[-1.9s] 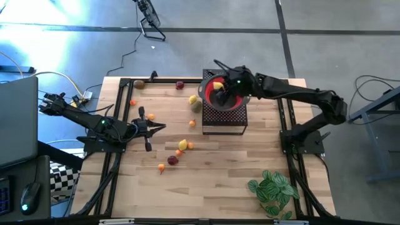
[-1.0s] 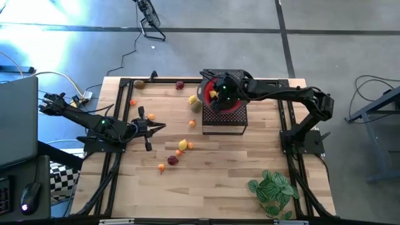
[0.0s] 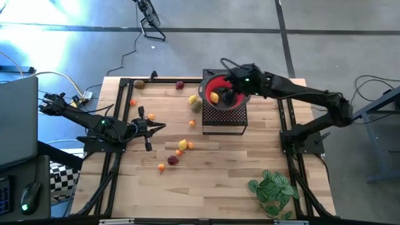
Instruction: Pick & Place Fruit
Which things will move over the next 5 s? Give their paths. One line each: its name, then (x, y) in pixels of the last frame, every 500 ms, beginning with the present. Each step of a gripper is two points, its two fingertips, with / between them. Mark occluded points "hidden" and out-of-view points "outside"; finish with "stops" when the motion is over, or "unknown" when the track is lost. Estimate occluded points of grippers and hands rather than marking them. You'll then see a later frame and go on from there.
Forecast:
robot's left gripper: (166, 124)/(166, 125) (166, 124)/(166, 125) (166, 124)/(166, 125) (166, 125)/(166, 125) (165, 125)/(165, 126) (164, 121)/(164, 122) (164, 120)/(164, 121) (162, 117)/(163, 119) (159, 110)/(165, 122) (157, 102)/(165, 113) (161, 90)/(168, 100)
robot's right gripper: (218, 89)/(223, 81) (229, 91)/(231, 86) (230, 98)/(230, 98) (230, 117)/(230, 117) (235, 124)/(235, 124) (244, 127)/(244, 127) stops

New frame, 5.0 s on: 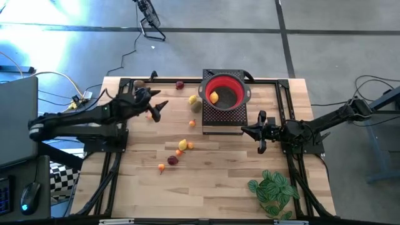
robot's left gripper: (161, 90)/(168, 100) (163, 82)/(171, 89) (170, 76)/(178, 82) (171, 80)/(178, 84) (173, 75)/(181, 80) (174, 80)/(182, 84) (175, 78)/(183, 83) (174, 79)/(182, 83) (175, 80)/(182, 85) (175, 82)/(183, 87) (177, 83)/(185, 87)

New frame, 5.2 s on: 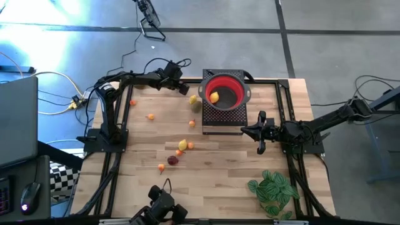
dark red plum: hidden hidden hidden (179, 77) (180, 70) (188, 72) (200, 81) (210, 80) (220, 84) (221, 90) (222, 92)
robot's left gripper: (178, 83)/(185, 87) (177, 82)/(184, 87) (178, 83)/(184, 86) (178, 79)/(183, 82) (180, 67)/(185, 71) (192, 67)/(195, 73) (203, 77)/(205, 85) (215, 74)/(217, 82) (223, 82)/(225, 90) (222, 87)/(224, 94) (221, 88)/(223, 95)

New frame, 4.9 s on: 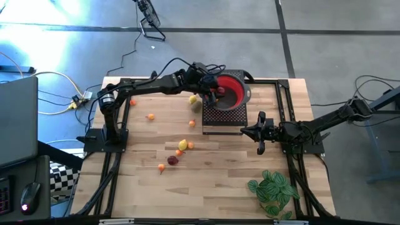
dark red plum: (220, 91) (228, 94) stops
robot's left gripper: (221, 88)/(223, 95) (221, 87)/(224, 96) (221, 80)/(223, 89) (203, 81)/(203, 84) (186, 92)/(186, 92) (166, 100)/(166, 100) (146, 111)/(147, 111) (144, 113)/(144, 113) (144, 113)/(147, 116) (141, 112)/(149, 119) (142, 112)/(150, 119)

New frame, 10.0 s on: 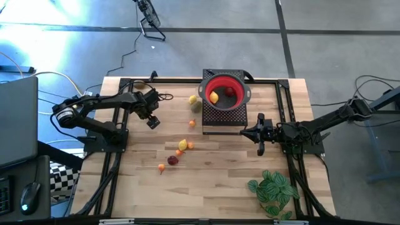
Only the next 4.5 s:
small orange cherry: hidden hidden hidden hidden hidden hidden (167, 103) (175, 96) (187, 88) (194, 87)
robot's left gripper: (147, 114)/(153, 121) (147, 114)/(153, 121) (148, 115)/(153, 120) (149, 115)/(152, 119) (149, 116)/(152, 119) (155, 109)/(158, 112) (168, 103)/(170, 107) (176, 94)/(177, 99) (190, 85)/(190, 90) (197, 86)/(197, 91)

